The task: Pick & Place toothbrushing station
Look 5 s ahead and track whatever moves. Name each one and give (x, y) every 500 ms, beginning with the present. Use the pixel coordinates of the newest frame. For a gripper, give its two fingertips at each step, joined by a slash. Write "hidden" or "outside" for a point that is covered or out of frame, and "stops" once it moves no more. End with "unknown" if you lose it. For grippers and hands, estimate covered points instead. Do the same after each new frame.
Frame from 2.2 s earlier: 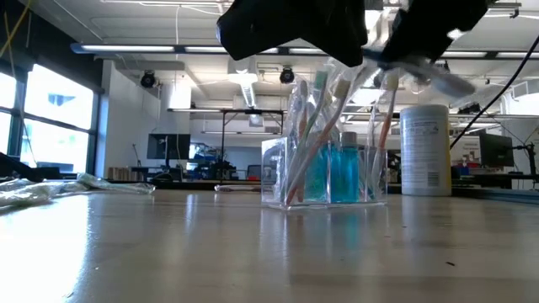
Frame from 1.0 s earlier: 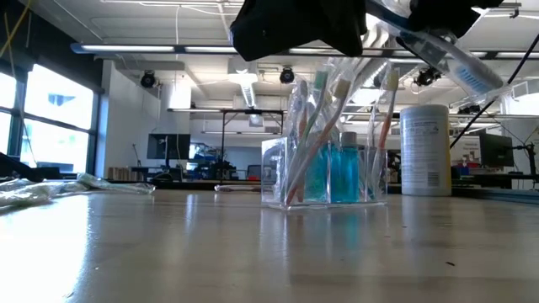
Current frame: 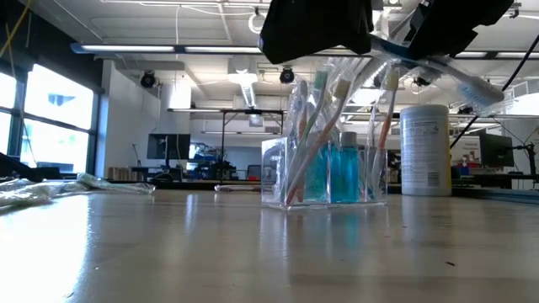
wrapped dark blue toothbrush: (414, 61) (417, 58) (419, 56) (421, 55) (423, 53) (409, 58) (398, 62) hidden hidden hidden hidden
robot's left gripper: (363, 35)/(361, 52) (364, 51)/(363, 57) (364, 51)/(363, 57) (365, 50)/(364, 57) (365, 46)/(364, 53) (365, 47)/(364, 53) (323, 23)/(324, 28) outside outside outside outside
robot's right gripper: (413, 58)/(411, 61) (417, 57)/(415, 60) (419, 56)/(417, 59) (421, 55)/(418, 59) (423, 53)/(417, 62) (415, 27)/(400, 53) outside outside outside outside outside

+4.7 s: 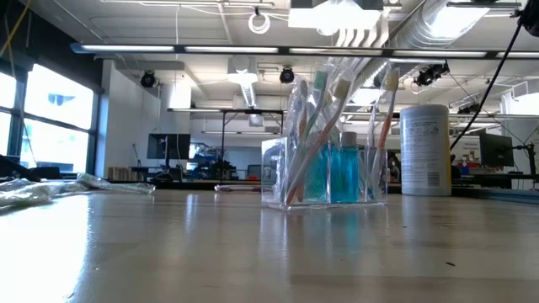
wrapped dark blue toothbrush: hidden hidden (226, 13) (269, 18) (306, 42) (326, 74) (324, 92) (330, 101) (342, 107) (354, 114) (364, 121)
robot's left gripper: outside outside (236, 14)/(235, 10) (286, 17)/(285, 13) (314, 67)/(313, 64) (313, 97)/(314, 94) (312, 127)/(312, 125) (312, 133)/(312, 129) (311, 137)/(312, 128) stops
robot's right gripper: outside outside outside outside outside outside outside outside outside outside/(518, 57) (479, 92)/(464, 99)

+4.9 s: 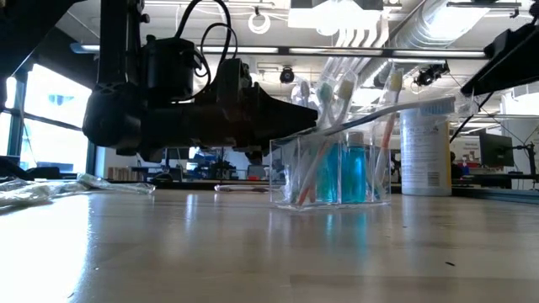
wrapped dark blue toothbrush: (364, 120) (366, 126) (363, 130) (361, 129) (362, 106) (412, 103) (401, 67) (353, 46) (333, 75) (321, 114) (324, 114)
robot's left gripper: (311, 138)/(312, 129) (311, 138)/(312, 129) (311, 138)/(312, 129) (312, 133)/(312, 122) (315, 114)/(312, 102) (308, 87)/(305, 73) (274, 86)/(271, 74) (250, 119)/(251, 110) (244, 131)/(245, 123) (240, 137)/(241, 129) (239, 139)/(240, 131)
robot's right gripper: (485, 87)/(468, 95) (461, 124)/(448, 128) (446, 136)/(446, 136) (449, 130)/(449, 130) (446, 75)/(445, 75) (433, 20)/(433, 20) outside outside outside (304, 51)/(304, 51) (293, 2)/(293, 9)

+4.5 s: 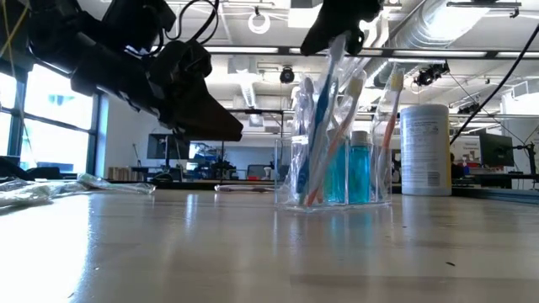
wrapped green toothbrush: (25, 195) (25, 195) (25, 195) (25, 195) (25, 195) (25, 195) (25, 195) (29, 195) (37, 181) (61, 113) (85, 44)
robot's left gripper: (240, 137)/(241, 129) (239, 139)/(240, 131) (223, 116)/(221, 106) (131, 114)/(136, 100) (18, 149)/(39, 146) outside/(5, 177) outside/(21, 180) outside (11, 219)/(14, 220) (95, 160)/(98, 159) outside
robot's right gripper: (304, 51)/(304, 51) (293, 2)/(293, 9) outside outside outside outside outside outside outside outside outside

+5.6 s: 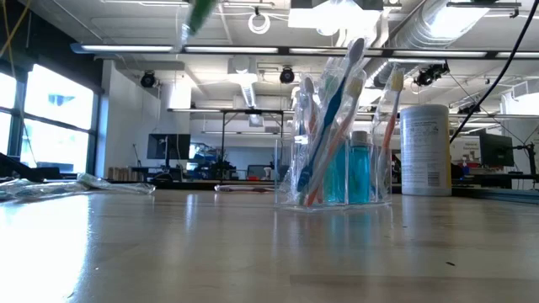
wrapped green toothbrush: (205, 3) (268, 15) (270, 8) (373, 49) (475, 89) (458, 91) (412, 84) (382, 89) (377, 113) (370, 127) (369, 130)
robot's left gripper: outside outside outside outside outside outside outside (285, 24)/outside (268, 46)/outside (259, 51)/(256, 7) (238, 56)/(237, 14)
robot's right gripper: outside outside outside outside (487, 22)/(484, 24) (448, 19)/(448, 20) (408, 12)/(408, 13) (380, 57)/(381, 57) (372, 92)/(372, 92) (356, 122)/(357, 123) (357, 119)/(363, 123)

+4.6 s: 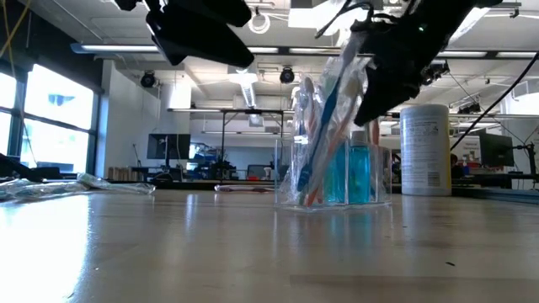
wrapped grey and blue toothbrush: (35, 190) (35, 190) (35, 190) (35, 190) (33, 191) (31, 191) (43, 176) (108, 102) (199, 12) (268, 23) (296, 26)
wrapped light blue toothbrush: (115, 184) (115, 184) (115, 184) (115, 184) (125, 186) (134, 188) (161, 190) (257, 195) stops
robot's left gripper: (253, 59)/(250, 18) (234, 54)/(234, 12) (112, 85)/(121, 77) (3, 121)/(30, 130) outside/(8, 184) outside outside (122, 106)/(123, 106) outside (300, 10)/(301, 9) outside
robot's right gripper: (356, 124)/(357, 124) (356, 109)/(362, 115) (380, 19)/(378, 41) outside outside outside outside/(434, 11) (458, 41)/(416, 74) outside outside outside

